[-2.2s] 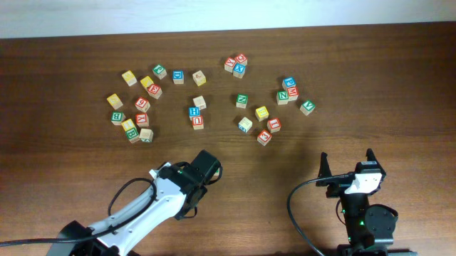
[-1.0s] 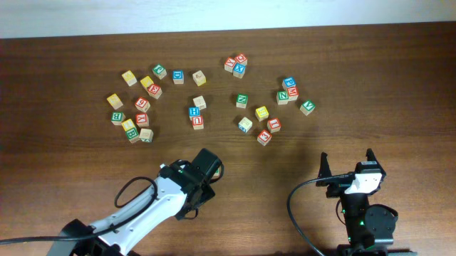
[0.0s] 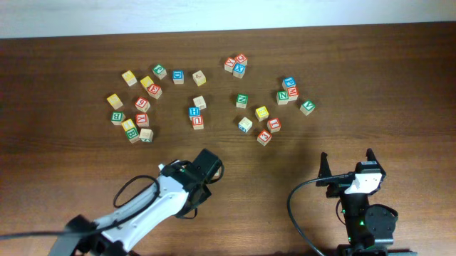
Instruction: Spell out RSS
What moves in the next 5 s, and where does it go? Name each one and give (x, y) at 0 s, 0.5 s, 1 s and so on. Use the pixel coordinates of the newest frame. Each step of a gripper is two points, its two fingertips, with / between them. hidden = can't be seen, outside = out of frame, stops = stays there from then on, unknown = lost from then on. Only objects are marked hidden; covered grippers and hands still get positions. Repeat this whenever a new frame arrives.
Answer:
robot's left gripper: (184, 203)/(192, 197) (189, 203)/(203, 194) (159, 181)/(181, 168) (81, 216)/(99, 176) (83, 222)/(100, 181) stops
robot's right gripper: (324, 154)/(362, 152) (324, 154)/(362, 152) (324, 154)/(362, 152) (321, 155)/(358, 151) (289, 204)/(302, 168) (289, 182)/(302, 148) (226, 187)/(244, 164) (185, 213)/(203, 190) (184, 215)/(205, 196) (183, 206)/(201, 190) (184, 204)/(195, 194)

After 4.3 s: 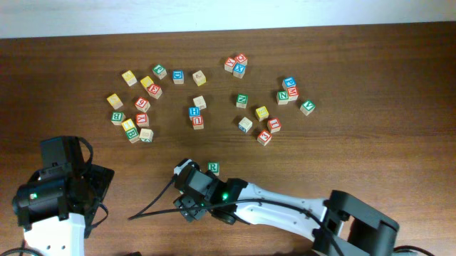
yellow S block: hidden hidden hidden hidden hidden (269, 215) (277, 226) (270, 218) (269, 217) (269, 217) hidden
robot's right gripper: (180, 205)/(200, 187) (182, 206)/(198, 192) (187, 203)/(194, 197) (203, 199)/(207, 197) (240, 184)/(245, 182) (264, 219)/(269, 217) (271, 231)/(277, 228) (257, 227)/(275, 221) (259, 193)/(289, 187) (258, 215)/(283, 209) (260, 227)/(275, 222)

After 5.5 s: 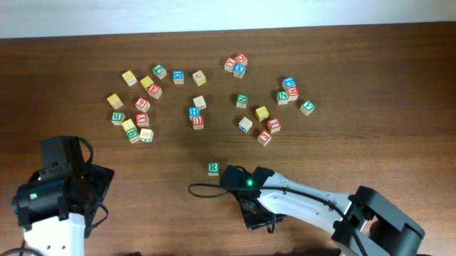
robot's left gripper: (83, 222)/(101, 181) (83, 222)/(101, 181) (83, 222)/(101, 181) (83, 222)/(101, 181) (83, 222)/(101, 181) (83, 222)/(101, 181) (83, 222)/(101, 181) (83, 222)/(101, 181) (83, 222)/(101, 181) (88, 213)/(102, 173) (124, 197)/(135, 158)
robot's right gripper: (257, 223)/(268, 220) (256, 215)/(263, 213) (238, 172)/(245, 171) (232, 166)/(237, 166) (230, 170)/(238, 169) (227, 170)/(235, 169) (228, 167)/(240, 166) (229, 151)/(243, 151) (284, 106)/(317, 115) (312, 102)/(346, 113) (312, 102)/(346, 113)

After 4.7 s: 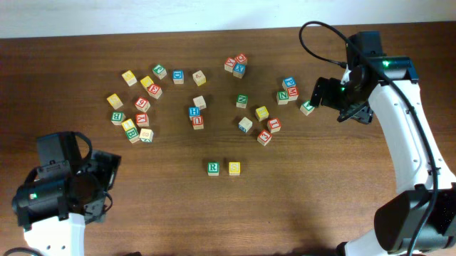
yellow S block: (115, 101) (115, 101) (115, 101) (115, 101) (115, 101) (115, 101) (115, 101) (115, 102) (115, 102) (115, 103) (123, 88)
robot's left gripper: (102, 203)/(114, 163) (130, 194)/(151, 161) (138, 186)/(167, 161) (92, 118)/(124, 94) (80, 104)/(102, 86) (103, 105)/(123, 94) (104, 103)/(117, 95) (104, 104)/(118, 96) (107, 104)/(116, 99) (109, 102)/(114, 99) (105, 80)/(110, 76)

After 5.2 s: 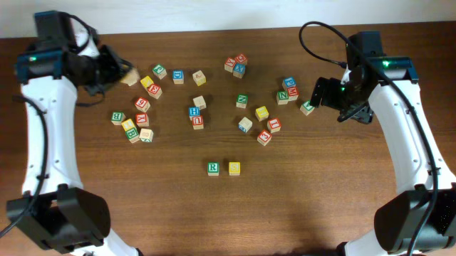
yellow S block: (234, 169) (234, 169) (234, 169) hidden hidden hidden hidden hidden hidden hidden (224, 168)
yellow S block: (130, 76) (229, 127) (256, 163) hidden hidden hidden hidden hidden hidden hidden (239, 168)
robot's left gripper: (125, 74)/(130, 70) (228, 122)/(235, 121) (253, 157)/(259, 158) (254, 164)/(260, 164) (245, 167)/(251, 168) (242, 165)/(247, 165) (239, 166)/(245, 166) (236, 164)/(242, 164) (233, 164)/(242, 164) (233, 162)/(244, 162) (219, 143)/(241, 140)

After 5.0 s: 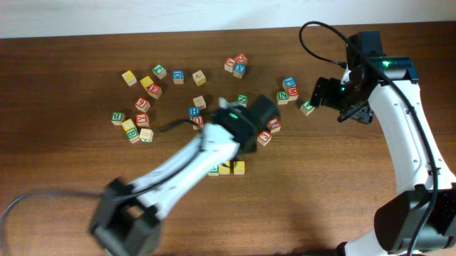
robot's left gripper: (219, 143)/(241, 140) (119, 135)/(152, 119) (152, 152)/(160, 149) (176, 157)/(176, 157) (193, 166)/(193, 166) (197, 169)/(197, 169) (202, 169)/(202, 169) (205, 169)/(205, 169) (204, 169)/(204, 169) (200, 171)/(200, 171) (202, 180)/(202, 180)
robot's right gripper: (312, 102)/(346, 113) (312, 102)/(346, 113) (304, 109)/(337, 121) (274, 160)/(274, 160) (255, 163)/(255, 163) (247, 169)/(247, 169) (245, 169)/(245, 169) (241, 169)/(242, 169) (241, 169)/(241, 169) (241, 169)/(241, 169) (244, 170)/(246, 170)

